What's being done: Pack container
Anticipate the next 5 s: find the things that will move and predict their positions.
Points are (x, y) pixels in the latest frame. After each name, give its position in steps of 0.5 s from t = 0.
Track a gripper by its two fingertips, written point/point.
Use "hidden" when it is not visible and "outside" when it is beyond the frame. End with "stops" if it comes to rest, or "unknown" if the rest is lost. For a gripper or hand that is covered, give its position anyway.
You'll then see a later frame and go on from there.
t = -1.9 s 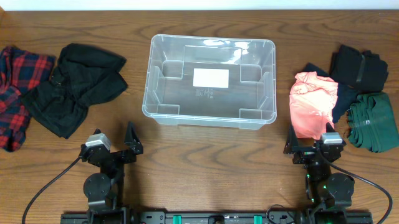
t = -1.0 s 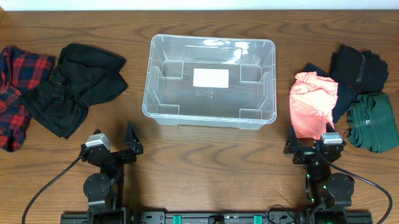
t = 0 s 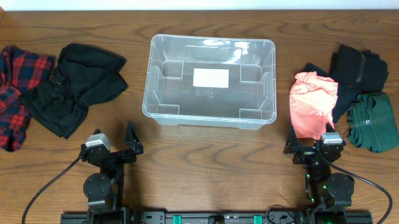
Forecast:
large black garment: (74, 88) (74, 88) (74, 88) (74, 88) (74, 88) (74, 88) (73, 88) (72, 89) (78, 73) (65, 52) (94, 42)
robot's left gripper: (99, 129)/(130, 123) (101, 125)/(131, 121) (78, 98)/(109, 86) (93, 89)/(121, 79) (98, 84)/(127, 79) (95, 84)/(122, 81) (96, 85)/(121, 83) (102, 86)/(104, 86) (87, 69)/(88, 68) (50, 47)/(52, 46) (90, 36)/(92, 36)

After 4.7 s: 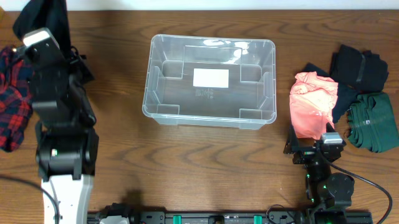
large black garment: (54, 45) (120, 40) (177, 40) (198, 58) (212, 73) (214, 84) (216, 96) stops
robot's left gripper: (51, 44)/(53, 43) (119, 32)/(122, 32) (175, 33)/(177, 34) (212, 53)/(214, 54) (219, 60)/(220, 62) (220, 54)/(226, 64) (214, 47)/(224, 55) (216, 86)/(221, 90) (216, 85)/(226, 92) (224, 100)/(233, 105) (231, 102)/(239, 107)

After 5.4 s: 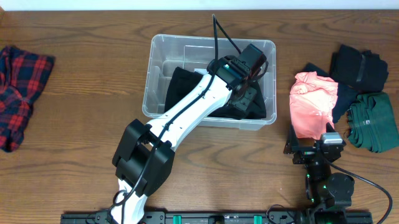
robot's left gripper: (235, 95)/(243, 100) (229, 96)/(240, 102) (215, 64)/(231, 71) (223, 92)/(225, 92) (222, 106)/(223, 106) (223, 101)/(225, 102) (158, 54)/(187, 59) (50, 65)/(87, 57) (27, 82)/(60, 76) (22, 74)/(54, 72) (21, 80)/(52, 81)

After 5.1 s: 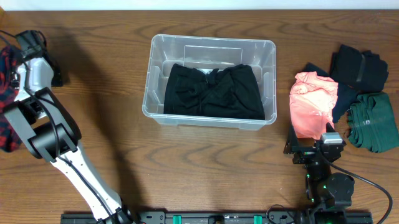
red and navy plaid shirt: (20, 94) (20, 94) (22, 94) (38, 85) (83, 53) (161, 38) (194, 44) (206, 51) (211, 62) (216, 76) (218, 84)
robot's left gripper: (16, 82)/(47, 82) (12, 85)/(38, 84) (25, 87)/(27, 87) (35, 56)/(37, 55) (83, 3)/(85, 3) (162, 7)/(163, 8) (187, 26)/(188, 27) (192, 35)/(194, 36) (205, 52)/(207, 56) (204, 38)/(215, 55) (216, 75)/(218, 76)

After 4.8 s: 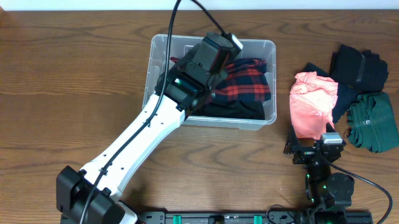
robot's left gripper: (207, 55)/(210, 58) (226, 96)/(227, 97) (227, 107)/(227, 108) (231, 94)/(231, 94) (231, 70)/(232, 70) (223, 86)/(224, 87) (222, 84)/(224, 85) (152, 56)/(187, 61) (74, 62)/(109, 52) (66, 76)/(97, 62) (69, 78)/(100, 64)
robot's right gripper: (291, 125)/(325, 124) (291, 125)/(325, 124) (291, 125)/(325, 124) (291, 125)/(325, 124) (291, 125)/(325, 124) (291, 125)/(325, 124) (291, 125)/(325, 124) (291, 125)/(325, 124) (293, 124)/(327, 125) (305, 118)/(343, 121) (319, 79)/(360, 79)

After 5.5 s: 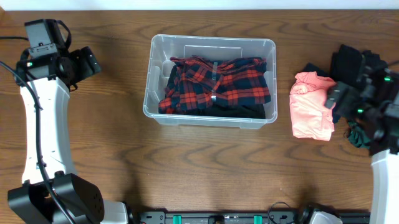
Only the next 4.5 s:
pink garment: (313, 105) (313, 105) (313, 105) (312, 104) (313, 98) (299, 47) (268, 30) (227, 37) (185, 44) (168, 49)
robot's right gripper: (331, 90)/(362, 106) (330, 111)/(352, 131) (315, 115)/(334, 131) (318, 123)/(318, 123) (322, 109)/(322, 109) (329, 48)/(329, 48) (247, 31)/(248, 31) (201, 50)/(202, 50) (171, 52)/(171, 53) (159, 59)/(168, 61)

